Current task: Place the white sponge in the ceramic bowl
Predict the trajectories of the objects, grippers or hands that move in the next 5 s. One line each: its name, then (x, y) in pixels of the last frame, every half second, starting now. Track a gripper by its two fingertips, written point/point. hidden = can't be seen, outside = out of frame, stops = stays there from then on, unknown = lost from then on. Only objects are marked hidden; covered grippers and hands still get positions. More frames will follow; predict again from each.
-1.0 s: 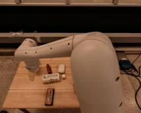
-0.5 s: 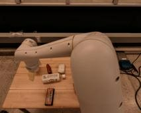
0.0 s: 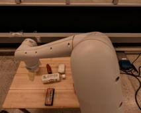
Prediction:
dark red oblong object: (49, 69) (49, 69) (49, 69) (49, 69) (49, 69) (51, 67) (52, 66) stops
robot's right gripper: (32, 80)/(39, 66) (32, 80)/(39, 66) (32, 80)/(39, 66) (36, 77)/(43, 64) (47, 72)/(54, 62) (53, 71)/(61, 62) (53, 69)/(62, 61) (55, 70)/(64, 62) (55, 71)/(64, 64) (58, 71)/(62, 67) (60, 68)/(61, 67)

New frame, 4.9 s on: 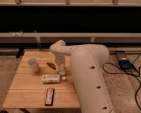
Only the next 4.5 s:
white sponge: (62, 71) (63, 65) (63, 61) (63, 61) (66, 62) (73, 73) (78, 85) (82, 83) stops
robot's right gripper: (60, 69)/(61, 68) (60, 63)/(61, 62) (60, 59)/(60, 58) (58, 58)/(58, 58) (62, 60)/(62, 59) (69, 69)/(70, 69) (72, 82)/(77, 76) (75, 82)/(84, 73) (76, 81)/(84, 73) (76, 80)/(84, 71)

